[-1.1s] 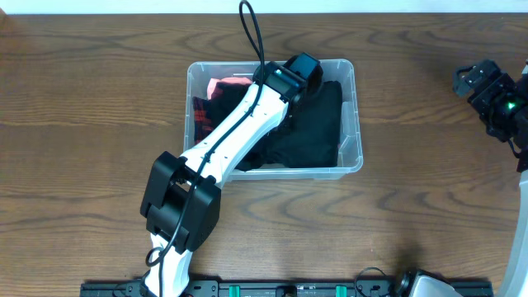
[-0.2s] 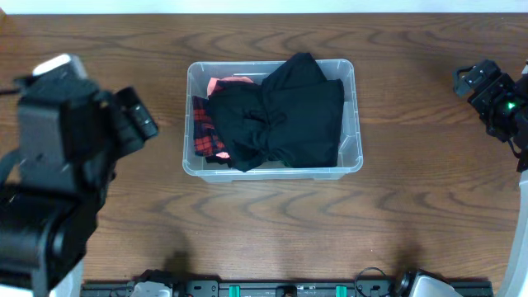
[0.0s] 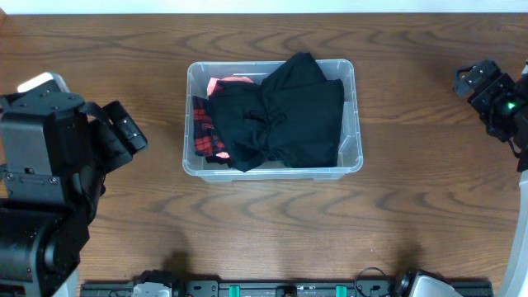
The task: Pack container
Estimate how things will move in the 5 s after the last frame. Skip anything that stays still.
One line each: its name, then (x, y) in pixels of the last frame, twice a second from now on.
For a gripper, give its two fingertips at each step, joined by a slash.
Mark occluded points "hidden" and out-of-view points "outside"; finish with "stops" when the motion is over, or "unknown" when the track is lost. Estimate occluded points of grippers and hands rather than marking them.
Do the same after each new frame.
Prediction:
robot's left gripper: (64, 142)/(122, 112) (64, 146)/(121, 115) (64, 146)/(122, 116) (64, 146)/(122, 116) (64, 146)/(122, 116) (64, 146)/(122, 116) (64, 146)/(122, 116) (64, 146)/(122, 116) (49, 151)/(108, 119) (81, 151)/(143, 143) (114, 191)/(166, 186)
robot's right gripper: (460, 73)/(488, 105) (460, 73)/(488, 105) (423, 85)/(462, 107) (382, 147)/(433, 125) (362, 187)/(405, 165) (354, 196)/(394, 177) stops

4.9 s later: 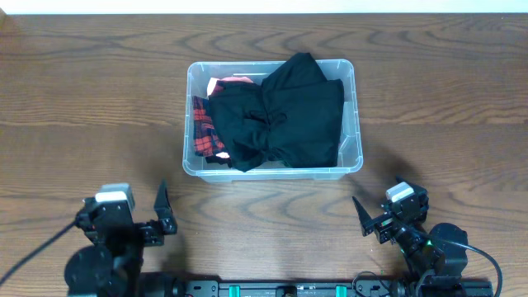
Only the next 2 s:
robot's left gripper: (111, 188)/(164, 183) (133, 185)/(179, 181) (144, 188)/(187, 184) stops

